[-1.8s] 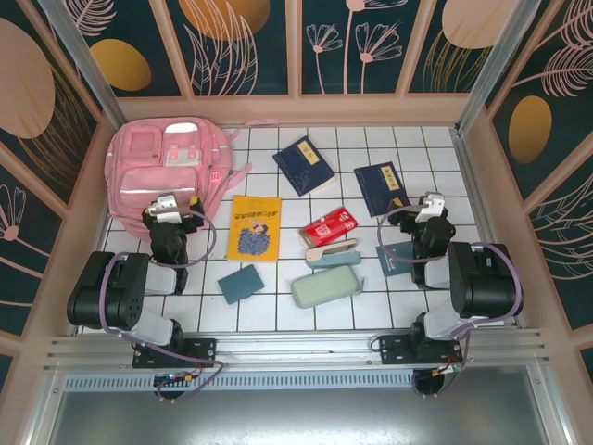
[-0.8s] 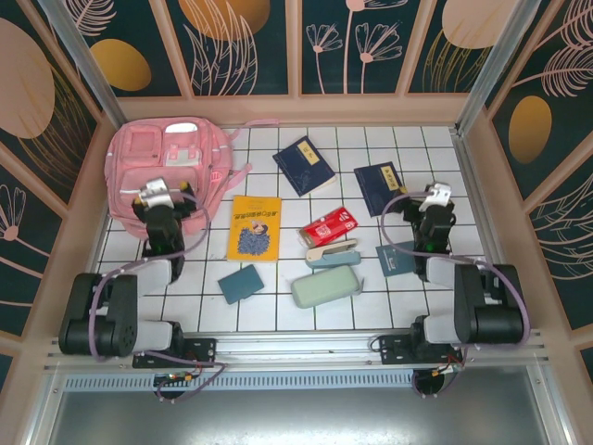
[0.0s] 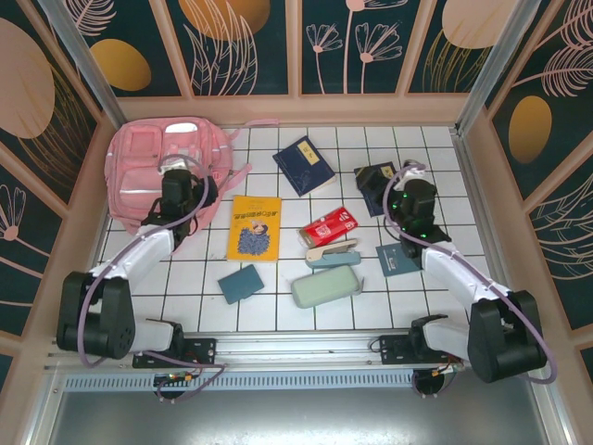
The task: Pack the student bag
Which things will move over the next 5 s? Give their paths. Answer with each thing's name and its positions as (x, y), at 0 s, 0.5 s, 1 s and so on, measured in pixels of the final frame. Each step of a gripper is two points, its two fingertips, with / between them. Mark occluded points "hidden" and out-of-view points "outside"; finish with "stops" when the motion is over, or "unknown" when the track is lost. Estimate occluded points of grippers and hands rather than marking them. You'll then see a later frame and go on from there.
pink backpack: (168, 177) (168, 177) (166, 174) (174, 176) (178, 179) (186, 183) (206, 188) (212, 190) stops
yellow picture book: (254, 228) (254, 228) (254, 228) (254, 228) (254, 228) (262, 230) (282, 233) (290, 235) stops
red box: (328, 227) (328, 227) (328, 227) (328, 227) (328, 227) (333, 228) (346, 231) (351, 232) stops
robot's left gripper: (182, 190)/(206, 182) (197, 200)/(218, 198) (204, 202)/(220, 204) (217, 201)/(217, 201) (225, 193)/(225, 193) (225, 208)/(225, 208) (267, 208)/(268, 208) (264, 211)/(264, 211) (255, 207)/(255, 208) stops
robot's right gripper: (365, 170)/(388, 181) (329, 186)/(353, 190) (326, 185)/(351, 189) (325, 185)/(350, 189) (325, 185)/(349, 189) (323, 185)/(348, 189) (322, 187)/(347, 190) (312, 189)/(336, 190) (287, 186)/(294, 185) (269, 180)/(275, 178) (268, 182)/(274, 180)

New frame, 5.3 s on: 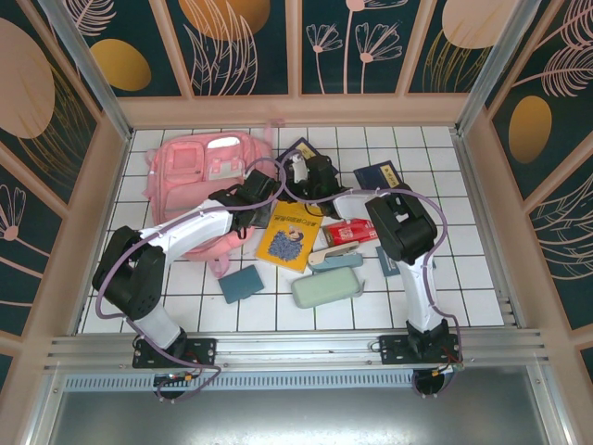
robot's right gripper: (272, 187)/(278, 185) (276, 188)/(282, 186) (278, 194)/(284, 193) (270, 185)/(275, 183) (271, 188)/(278, 186) (274, 193)/(280, 191) (267, 185)/(273, 183) (271, 181)/(272, 181) (277, 190)/(277, 190) (276, 201)/(276, 201) (277, 203)/(278, 203)

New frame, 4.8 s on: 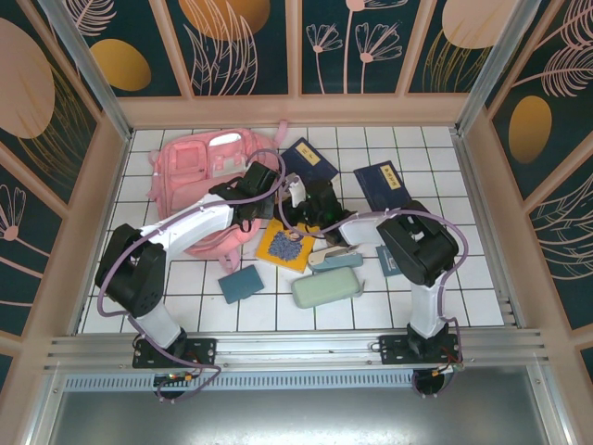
robot's right gripper: (272, 206)/(272, 206) (288, 193)/(293, 191) (276, 184)/(281, 181) (272, 183)/(276, 181) (271, 182)/(276, 180) (275, 186)/(276, 186) (276, 193)/(276, 193) (266, 209)/(267, 209) (282, 191)/(288, 188) (274, 185)/(280, 181) (272, 182)/(274, 180)

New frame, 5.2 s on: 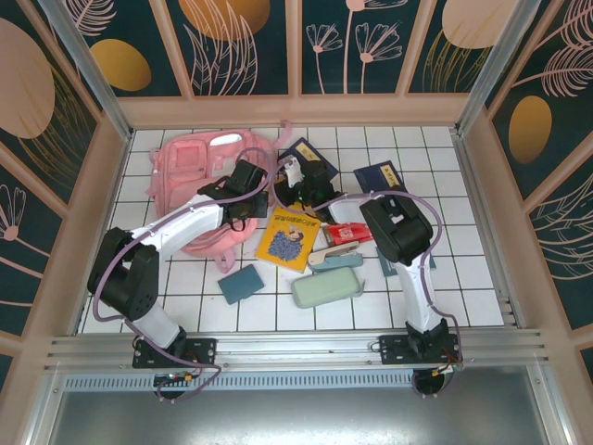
robot's left gripper: (256, 204)/(257, 204) (257, 211)/(258, 211) (257, 214)/(258, 214) (255, 218)/(255, 218) (248, 209)/(249, 209) (244, 213)/(245, 213) (242, 217)/(245, 218) (253, 213)/(263, 212) (279, 221)/(285, 219) (272, 220)/(278, 217) (269, 216)/(277, 212)
robot's right gripper: (273, 185)/(273, 185) (275, 193)/(275, 193) (276, 198)/(276, 198) (272, 203)/(272, 203) (273, 193)/(281, 190) (267, 171)/(278, 175) (271, 176)/(271, 176) (274, 182)/(274, 182) stops

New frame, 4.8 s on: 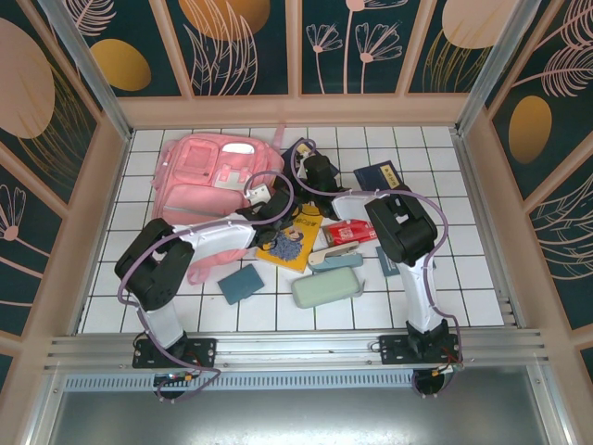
pink backpack: (215, 196) (215, 196) (215, 196) (215, 196) (216, 197) (216, 197) (216, 197) (216, 197) (218, 197) (222, 198) (227, 191)
robot's left gripper: (269, 217)/(275, 214) (271, 215)/(278, 211) (272, 214)/(272, 213) (259, 223)/(259, 223) (255, 223)/(256, 223) (255, 223)/(256, 223) (256, 224)/(257, 224) (256, 224)/(258, 224) (253, 200)/(262, 197) (266, 190)/(278, 187) (272, 182)/(272, 182)
robot's right gripper: (273, 183)/(273, 183) (273, 182)/(273, 183) (273, 182)/(274, 183) (274, 182)/(275, 182) (279, 185)/(286, 188) (278, 209)/(285, 207) (272, 217)/(279, 214) (274, 221)/(275, 220) (276, 226)/(276, 226) (277, 225)/(277, 225) (267, 231)/(267, 230)

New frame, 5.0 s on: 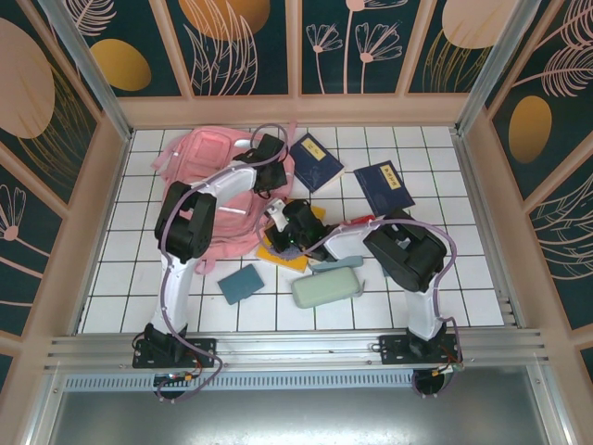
pink backpack: (227, 191) (221, 187) (218, 195) (214, 195) (214, 195) (214, 195) (214, 195) (214, 195) (214, 195) (218, 193) (228, 187)
robot's left gripper: (272, 182)/(272, 182) (269, 174)/(270, 174) (234, 173)/(243, 170) (191, 195)/(207, 186) (192, 219)/(206, 210) (211, 251)/(221, 247) (216, 255)/(225, 251) (223, 253)/(224, 253) (222, 248)/(223, 248) (224, 246)/(225, 246) (211, 241)/(211, 241)
robot's right gripper: (267, 231)/(267, 231) (242, 235)/(242, 235) (231, 245)/(231, 245) (220, 265)/(227, 257) (245, 251)/(256, 243) (253, 237)/(265, 231) (252, 237)/(263, 231) (250, 237)/(263, 231) (245, 226)/(259, 227) (250, 217)/(250, 217) (279, 191)/(280, 191)

